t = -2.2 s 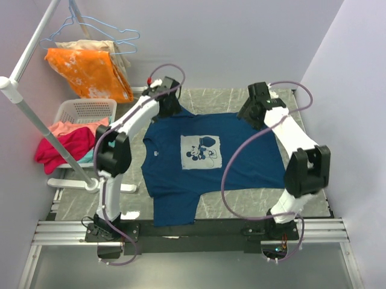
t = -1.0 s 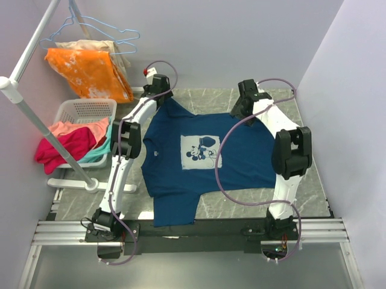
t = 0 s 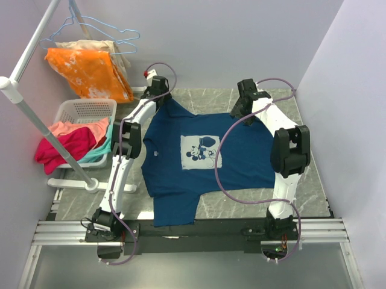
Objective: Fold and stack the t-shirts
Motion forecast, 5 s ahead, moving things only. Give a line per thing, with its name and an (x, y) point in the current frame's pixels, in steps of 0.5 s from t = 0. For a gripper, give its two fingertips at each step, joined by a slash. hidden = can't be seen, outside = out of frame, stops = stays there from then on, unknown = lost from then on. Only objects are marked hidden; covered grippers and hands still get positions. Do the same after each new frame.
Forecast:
robot's left gripper: (163, 98)/(169, 96) (164, 97)/(168, 95) (164, 96)/(168, 94) (166, 95)/(166, 95) (162, 99)/(169, 96) (166, 96)/(168, 95) (165, 100)/(171, 98) (166, 101)/(166, 100) (165, 101)/(165, 101) (165, 91)/(165, 91) (165, 92)/(165, 92)

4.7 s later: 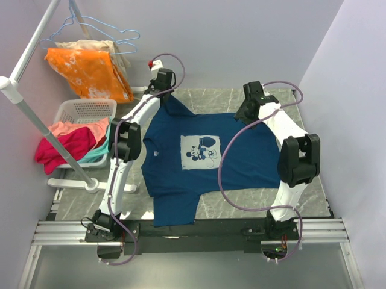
robot's left gripper: (166, 90)/(166, 90) (165, 97)/(165, 97) (167, 91)/(167, 91) (168, 99)/(168, 99) (168, 140)/(168, 140) (169, 142)/(176, 140) (165, 140)/(170, 139) (166, 135)/(171, 134) (169, 142)/(173, 141) (170, 139)/(170, 139) (170, 123)/(170, 123)
robot's right gripper: (238, 121)/(247, 126) (247, 120)/(256, 126) (254, 123)/(262, 130) (252, 124)/(260, 131) stops

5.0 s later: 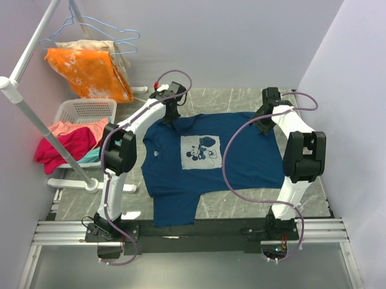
robot's left gripper: (170, 122)/(170, 122) (163, 111)/(163, 111) (169, 104)/(169, 104) (175, 109)/(175, 109) (174, 106)/(174, 106) (171, 97)/(171, 97) (173, 96)/(173, 96) (173, 98)/(173, 98) (165, 103)/(165, 103) (165, 140)/(165, 140) (153, 153)/(162, 150)
robot's right gripper: (252, 127)/(259, 133) (252, 127)/(259, 133) (221, 123)/(231, 127) (187, 119)/(192, 127) (177, 113)/(179, 120) (178, 115)/(179, 121) (177, 115)/(178, 121) (177, 116)/(177, 117) (188, 117)/(188, 117) (201, 128)/(201, 128) (209, 143)/(209, 143)

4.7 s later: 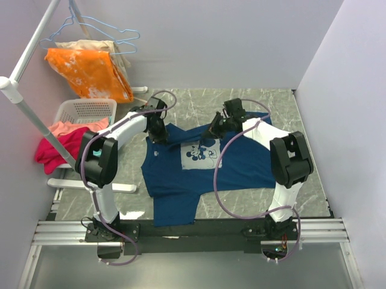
robot's left gripper: (165, 145)/(165, 145) (156, 152)/(164, 150) (172, 151)/(178, 150) (179, 151)/(184, 151) (195, 146)/(200, 145) (197, 144)/(202, 144) (200, 141)/(200, 141) (197, 141)/(197, 141) (194, 131)/(194, 131) (178, 110)/(178, 110) (165, 103)/(165, 103)
robot's right gripper: (202, 136)/(202, 136) (210, 147)/(210, 147) (212, 138)/(212, 138) (217, 129)/(217, 129) (215, 129)/(217, 131) (216, 130)/(218, 131) (216, 131)/(217, 133) (215, 132)/(217, 133) (216, 132)/(221, 136) (233, 112)/(240, 118) (252, 120)/(255, 123)

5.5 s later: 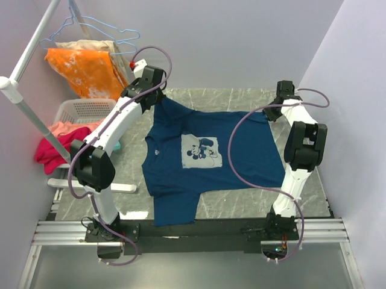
blue Mickey Mouse t-shirt: (206, 155) (206, 156) (206, 156) (206, 156) (206, 155) (204, 151) (204, 150) (204, 151) (204, 155) (204, 160) (204, 163)
robot's left gripper: (157, 98)/(157, 98) (162, 105)/(162, 105) (163, 105)/(163, 105) (163, 105)/(163, 105) (159, 101)/(159, 101) (146, 86)/(146, 86) (155, 88)/(155, 88) (158, 88)/(158, 88) (153, 106)/(153, 106) (150, 134)/(150, 134) (148, 140)/(148, 140)
robot's right gripper: (265, 116)/(266, 118) (265, 120)/(266, 122) (265, 118)/(267, 121) (267, 119)/(267, 119) (270, 111)/(270, 111) (274, 100)/(274, 100) (273, 99)/(273, 99) (270, 110)/(270, 110) (274, 112)/(274, 112) (273, 132)/(273, 132) (275, 148)/(275, 148)

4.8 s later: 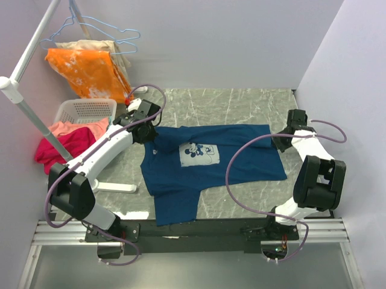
blue Mickey Mouse t-shirt: (204, 163) (204, 164) (204, 164) (204, 163) (203, 157) (203, 153) (203, 152) (203, 154) (203, 154) (204, 153) (204, 150)
robot's left gripper: (150, 139)/(150, 139) (146, 141)/(146, 141) (148, 160)/(148, 160) (154, 141)/(154, 141) (141, 112)/(141, 112) (147, 99)/(147, 99) (149, 97)/(149, 97) (145, 111)/(145, 111) (145, 104)/(145, 104) (148, 109)/(148, 109) (154, 92)/(154, 92)
robot's right gripper: (273, 145)/(273, 145) (278, 147)/(278, 147) (274, 156)/(274, 156) (274, 135)/(274, 135) (275, 113)/(275, 113) (271, 109)/(271, 109) (271, 91)/(271, 91) (267, 110)/(267, 110) (271, 109)/(271, 109) (274, 106)/(274, 106) (275, 95)/(275, 95)

